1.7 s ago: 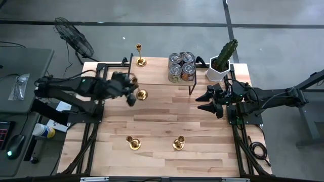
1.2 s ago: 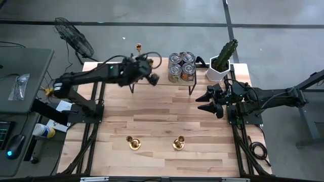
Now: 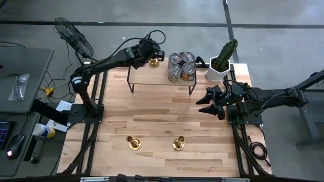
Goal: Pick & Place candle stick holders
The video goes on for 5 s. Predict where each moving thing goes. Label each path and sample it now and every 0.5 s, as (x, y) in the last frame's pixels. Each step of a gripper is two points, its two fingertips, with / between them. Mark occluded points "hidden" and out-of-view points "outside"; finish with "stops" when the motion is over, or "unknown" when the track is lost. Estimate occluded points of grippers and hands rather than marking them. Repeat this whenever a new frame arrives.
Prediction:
robot's left gripper: (152, 49)/(152, 49) (151, 49)/(152, 49) (151, 49)/(151, 49) (151, 49)/(152, 50) (151, 49)/(152, 50) (152, 50)/(153, 51) (150, 50)/(156, 52) (149, 50)/(157, 53) (150, 52)/(157, 55) (150, 57)/(157, 60) (151, 61)/(158, 65)

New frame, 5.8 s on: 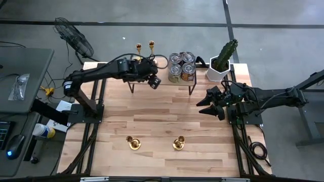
brass candlestick holder: (179, 143) (179, 143) (179, 143) (179, 143) (179, 143) (179, 143) (179, 143) (179, 143) (178, 143) (171, 134) (166, 127)
robot's left gripper: (148, 71)/(155, 76) (141, 75)/(147, 81) (129, 77)/(135, 84) (125, 82)/(130, 89) stops
robot's right gripper: (199, 112)/(196, 106) (192, 118)/(190, 110) (187, 125)/(186, 119) (189, 136)/(188, 129) (183, 141)/(182, 133) (180, 145)/(178, 136) (179, 145)/(177, 136) (176, 144)/(176, 138) (176, 141)/(176, 141) (169, 132)/(169, 132) (162, 124)/(162, 124)

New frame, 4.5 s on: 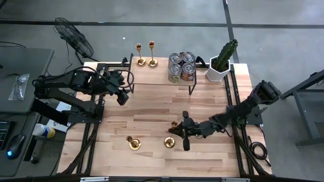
brass candlestick holder: (171, 134) (166, 127) (165, 116) (169, 105) (172, 103) (172, 101) (166, 99) (166, 99) stops
robot's left gripper: (125, 83)/(130, 90) (126, 83)/(131, 90) (132, 84)/(136, 92) (143, 87)/(145, 96) (158, 93)/(159, 102) (162, 96)/(162, 105) (167, 96)/(168, 105) (170, 95)/(171, 104) (170, 98)/(171, 100) stops
robot's right gripper: (169, 132)/(169, 132) (162, 124)/(162, 124) (161, 113)/(161, 112) (167, 99)/(167, 99) (170, 97)/(170, 97) (169, 96)/(169, 96) (164, 96)/(164, 96) stops

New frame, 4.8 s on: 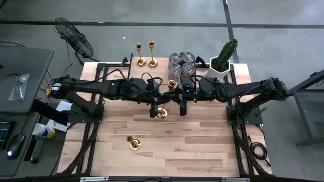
brass candlestick holder: (166, 100) (161, 96) (149, 77) (137, 57) (138, 59) (138, 59) (138, 59) (139, 60) (138, 61) stops
robot's left gripper: (170, 99)/(170, 100) (165, 95)/(165, 95) (147, 70)/(147, 70) (137, 57)/(137, 57) (138, 56)/(139, 56) (139, 56)/(139, 56) (138, 56)/(139, 56) (139, 57)/(139, 57) (139, 59)/(140, 59) (139, 62)/(141, 62) (135, 61)/(140, 62)
robot's right gripper: (164, 95)/(164, 94) (168, 97)/(169, 92) (182, 91)/(185, 85) (182, 92)/(185, 85) stops

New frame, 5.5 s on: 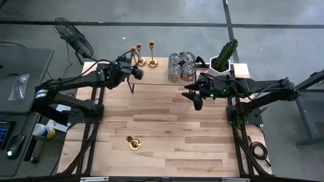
brass candlestick holder: (134, 143) (134, 143) (134, 143) (134, 143) (134, 143) (134, 143) (134, 143) (133, 143) (135, 142) (143, 135) (153, 121)
robot's left gripper: (130, 61)/(138, 64) (128, 65)/(136, 69) (127, 91)/(129, 98) (121, 108)/(121, 116) (117, 125)/(116, 133) (123, 134)/(120, 143) (136, 138)/(133, 147) (137, 139)/(135, 145) (136, 143)/(135, 143) (144, 135)/(144, 136) (154, 116)/(154, 116)
robot's right gripper: (182, 94)/(184, 88) (182, 94)/(184, 88) (183, 99)/(185, 93) (184, 100)/(186, 94) (185, 103)/(187, 96) (186, 104)/(187, 98) (186, 107)/(187, 100) (186, 107)/(187, 100) (186, 107)/(187, 100) (185, 113)/(185, 105) (171, 123)/(171, 115)

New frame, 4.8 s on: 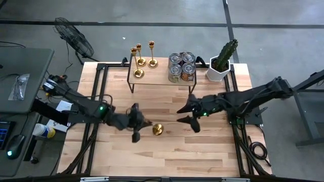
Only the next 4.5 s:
brass candlestick holder: (151, 126) (154, 118) (154, 118) (155, 118) (155, 118) (155, 118) (156, 117) (156, 115) (156, 109) (150, 104)
robot's left gripper: (152, 124)/(152, 124) (156, 114)/(156, 115) (156, 114)/(156, 115) (157, 115)/(157, 115) (157, 115)/(157, 115) (157, 115)/(157, 116) (157, 114)/(157, 118) (155, 114)/(155, 123) (139, 103)/(141, 111) (133, 100)/(135, 108)
robot's right gripper: (178, 120)/(178, 113) (161, 121)/(162, 113) (155, 121)/(157, 114) (155, 120)/(156, 115) (155, 118)/(155, 116) (155, 118)/(155, 118) (155, 118)/(155, 118) (155, 118)/(155, 118) (156, 113)/(156, 113) (152, 105)/(152, 105)

